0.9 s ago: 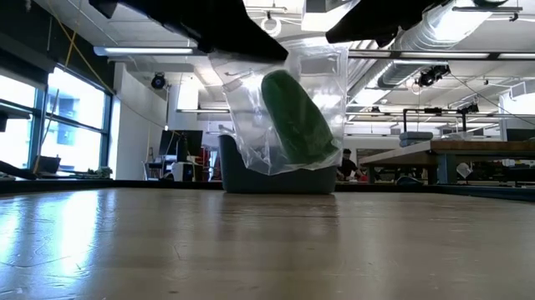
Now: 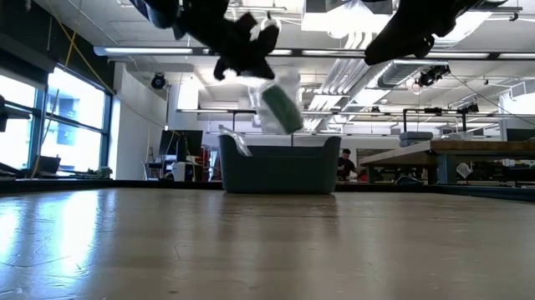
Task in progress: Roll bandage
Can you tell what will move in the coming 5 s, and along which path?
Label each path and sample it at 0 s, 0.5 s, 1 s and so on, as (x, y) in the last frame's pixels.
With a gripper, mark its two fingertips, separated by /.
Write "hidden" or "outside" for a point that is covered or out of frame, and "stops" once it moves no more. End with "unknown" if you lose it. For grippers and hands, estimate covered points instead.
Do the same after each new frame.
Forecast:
clear plastic bag with green item: (278, 103) (274, 148) (257, 158) stops
dark teal plastic bin: (279, 167) (277, 167) (269, 167) stops
robot's left gripper: (275, 75)/(275, 75) (279, 129)/(279, 129) (255, 121)/(261, 119) (214, 101)/(220, 100) (170, 82)/(171, 81) (147, 61)/(147, 60) (138, 67)/(138, 66) (143, 62)/(143, 61) (142, 80)/(142, 79) (137, 71)/(136, 70) (136, 71)/(136, 70)
robot's right gripper: (364, 57)/(364, 62) (364, 57)/(364, 62) (365, 56)/(364, 62) (377, 64)/(376, 68) (412, 55)/(409, 60) (411, 58)/(409, 60) (427, 52)/(425, 54) (429, 42)/(427, 44) (423, 79)/(421, 80) stops

